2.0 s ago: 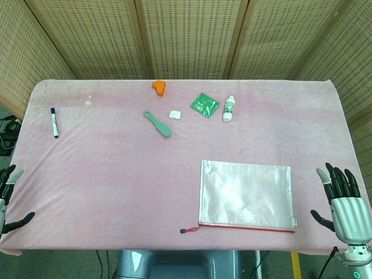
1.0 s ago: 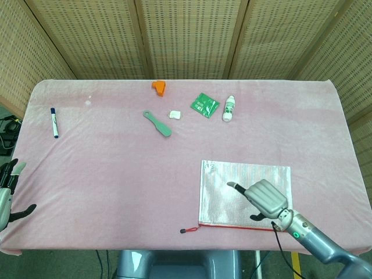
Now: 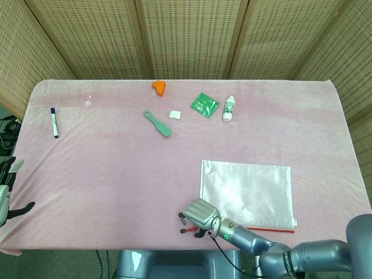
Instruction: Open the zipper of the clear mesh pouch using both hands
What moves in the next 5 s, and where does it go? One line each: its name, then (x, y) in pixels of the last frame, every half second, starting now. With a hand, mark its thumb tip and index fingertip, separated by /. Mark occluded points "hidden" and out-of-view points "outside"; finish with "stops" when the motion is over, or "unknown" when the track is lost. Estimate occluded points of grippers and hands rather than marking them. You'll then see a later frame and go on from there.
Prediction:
clear mesh pouch with red zipper: (246, 196) (246, 196) (246, 196) (246, 196) (246, 196) (245, 196) (235, 192) (217, 190) (207, 191) (207, 190) (202, 187)
left robot hand: (34, 203)/(23, 160) (32, 202)/(20, 159) (32, 202)/(20, 159) (33, 202)/(21, 159) (33, 202)/(22, 159) (33, 202)/(22, 159) (33, 202)/(21, 159) (34, 201)/(22, 158) (54, 195)/(47, 154) (102, 182)/(105, 146) (132, 181)/(138, 151)
right robot hand: (195, 235)/(185, 224) (189, 235)/(182, 226) (192, 234)/(187, 226) (191, 231)/(189, 228) (191, 231)/(190, 228) (187, 227)/(185, 224) (180, 210)/(180, 206) (172, 197)/(171, 192) (168, 190)/(168, 185) (169, 187)/(169, 182) (162, 183)/(162, 179)

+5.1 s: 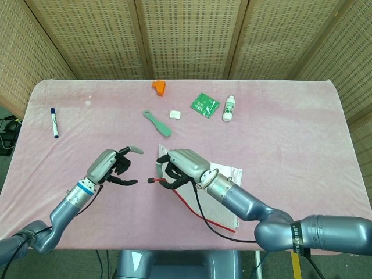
clear mesh pouch with red zipper: (201, 187) (201, 187) (201, 187) (201, 186) (202, 186) (197, 180) (187, 170) (177, 157) (166, 150) (156, 145) (161, 156)
left robot hand: (137, 181)/(143, 153) (151, 187)/(158, 160) (162, 190)/(163, 165) (166, 183)/(166, 169) (163, 178)/(166, 172) (163, 173)/(165, 169) (158, 167)/(161, 163) (151, 161)/(154, 157) (138, 149)/(140, 144) (123, 138)/(125, 133) (129, 149)/(129, 129)
right robot hand: (160, 183)/(160, 178) (162, 181)/(162, 176) (163, 181)/(163, 176) (166, 178)/(166, 174) (169, 178)/(168, 174) (173, 184)/(173, 180) (179, 188)/(178, 183) (184, 188)/(184, 184) (198, 187)/(198, 183) (212, 189)/(212, 185) (220, 195)/(210, 173)

